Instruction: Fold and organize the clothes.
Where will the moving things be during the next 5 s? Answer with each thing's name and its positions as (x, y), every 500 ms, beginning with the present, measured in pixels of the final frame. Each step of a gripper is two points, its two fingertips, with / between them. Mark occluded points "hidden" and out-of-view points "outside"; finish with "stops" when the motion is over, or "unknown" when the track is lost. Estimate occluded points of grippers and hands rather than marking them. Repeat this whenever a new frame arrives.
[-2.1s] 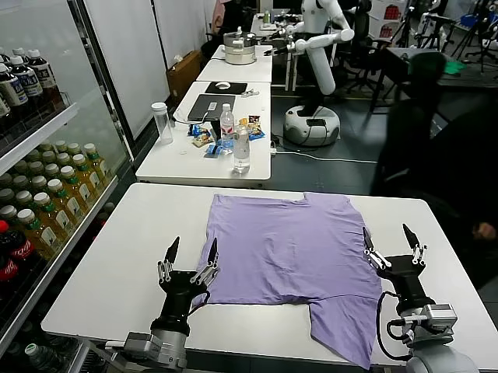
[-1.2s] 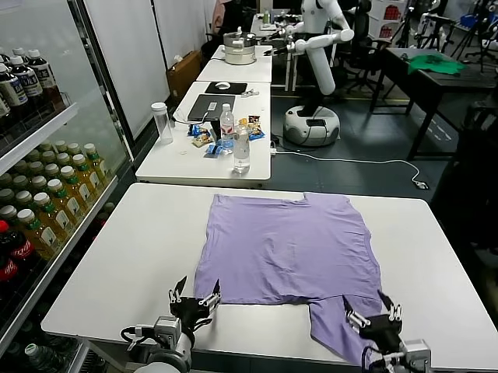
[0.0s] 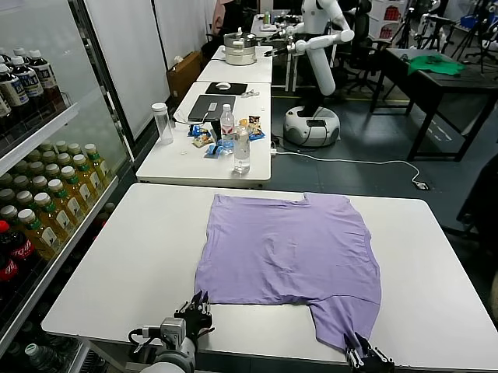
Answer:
purple T-shirt: (293, 258) (292, 256) (290, 253) (289, 246) (289, 239) (289, 236) (290, 235) (290, 235) (290, 235) (290, 236) (290, 241)
robot's left gripper: (199, 292)/(205, 293) (203, 290)/(204, 290) (201, 271)/(203, 271) (209, 258)/(211, 258) (210, 244)/(212, 244) (211, 234)/(214, 234) (201, 234)/(220, 234) (198, 248)/(226, 249) (198, 253)/(219, 253) (207, 254)/(212, 255) (205, 258)/(207, 258)
robot's right gripper: (357, 339)/(349, 340) (353, 329)/(350, 329) (356, 300)/(354, 300) (357, 268)/(354, 268) (361, 245)/(359, 245) (358, 240)/(355, 240) (373, 233)/(353, 237) (393, 256)/(362, 259) (390, 271)/(365, 272) (378, 276)/(372, 276) (378, 283)/(375, 283)

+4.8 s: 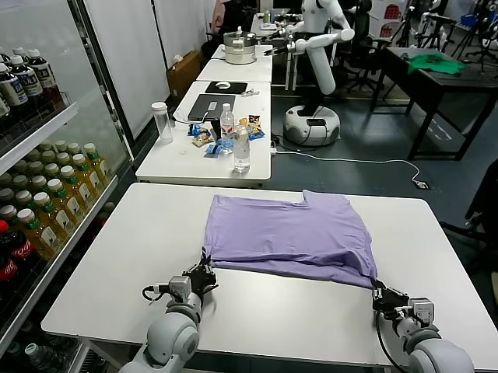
purple T-shirt: (290, 237) (290, 248) (290, 262) (290, 267) stops
robot's left gripper: (207, 256)/(209, 256) (201, 268)/(203, 268) (194, 287)/(197, 288) (184, 277)/(204, 279) (188, 248)/(217, 252) (197, 226)/(224, 229) (195, 218)/(220, 222) (201, 223)/(219, 225) (210, 227)/(213, 227) (209, 226)/(211, 226) (207, 228)/(209, 229)
robot's right gripper: (376, 280)/(374, 280) (381, 294)/(378, 294) (385, 313)/(380, 314) (396, 286)/(372, 291) (388, 244)/(358, 248) (369, 219)/(342, 222) (355, 209)/(330, 210) (351, 212)/(327, 212) (342, 215)/(330, 215) (341, 210)/(339, 210) (358, 213)/(356, 213)

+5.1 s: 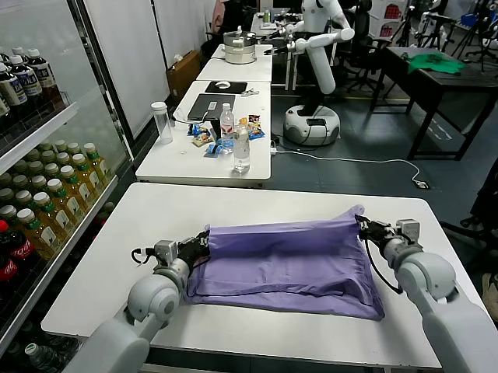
purple T-shirt: (288, 266) (289, 277) (286, 281) (286, 281) (285, 280) (283, 280) (260, 275) (230, 266) (239, 265) (253, 268) (258, 271)
robot's left gripper: (207, 231)/(208, 231) (203, 251)/(205, 251) (200, 257)/(210, 259) (191, 259)/(220, 263) (188, 265)/(218, 266) (192, 269)/(207, 269) (184, 263)/(186, 263) (140, 233)/(143, 233) (191, 225)/(194, 224) (243, 232)/(244, 231) (265, 240)/(275, 237)
robot's right gripper: (361, 217)/(359, 217) (369, 242)/(367, 242) (373, 254)/(363, 255) (384, 266)/(356, 268) (386, 278)/(355, 281) (386, 281)/(355, 283) (387, 280)/(355, 283) (386, 280)/(354, 282) (386, 283)/(354, 286) (387, 281)/(355, 284) (387, 279)/(355, 281)

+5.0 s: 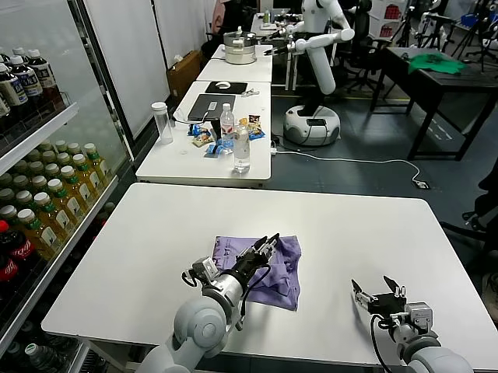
purple T-shirt: (258, 271) (258, 271) (256, 271) (253, 269) (250, 268) (216, 255) (175, 239) (202, 240) (243, 247) (272, 262) (276, 268)
robot's left gripper: (265, 240)/(275, 237) (235, 238)/(261, 236) (200, 247)/(229, 250) (198, 255)/(225, 260) (208, 257)/(219, 258) (196, 249)/(199, 248) (150, 214)/(152, 213) (183, 199)/(185, 198) (247, 219)/(250, 219) (288, 234)/(300, 233) (258, 228)/(286, 227)
robot's right gripper: (387, 279)/(355, 281) (384, 275)/(353, 278) (384, 275)/(353, 278) (384, 273)/(353, 276) (384, 273)/(353, 276) (386, 272)/(355, 275) (385, 272)/(353, 275) (385, 273)/(353, 275) (385, 270)/(353, 272) (384, 267)/(353, 269) (370, 260)/(340, 262)

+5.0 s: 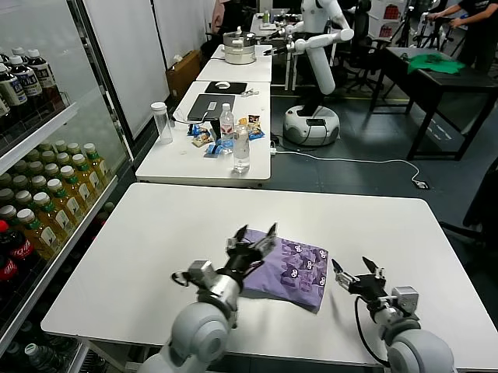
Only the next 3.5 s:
purple T-shirt: (276, 268) (276, 268) (278, 266) (288, 257) (293, 252) stops
robot's left gripper: (258, 228)/(286, 227) (204, 232)/(234, 230) (192, 236)/(222, 233) (188, 240)/(218, 237) (189, 240)/(221, 239) (196, 239)/(229, 241) (200, 244)/(234, 248) (197, 246)/(232, 251)
robot's right gripper: (370, 260)/(340, 262) (342, 255)/(315, 254) (326, 249)/(314, 248) (324, 236)/(321, 236) (332, 217)/(323, 219) (362, 225)/(333, 229) (389, 244)/(354, 249) (402, 250)/(363, 254)

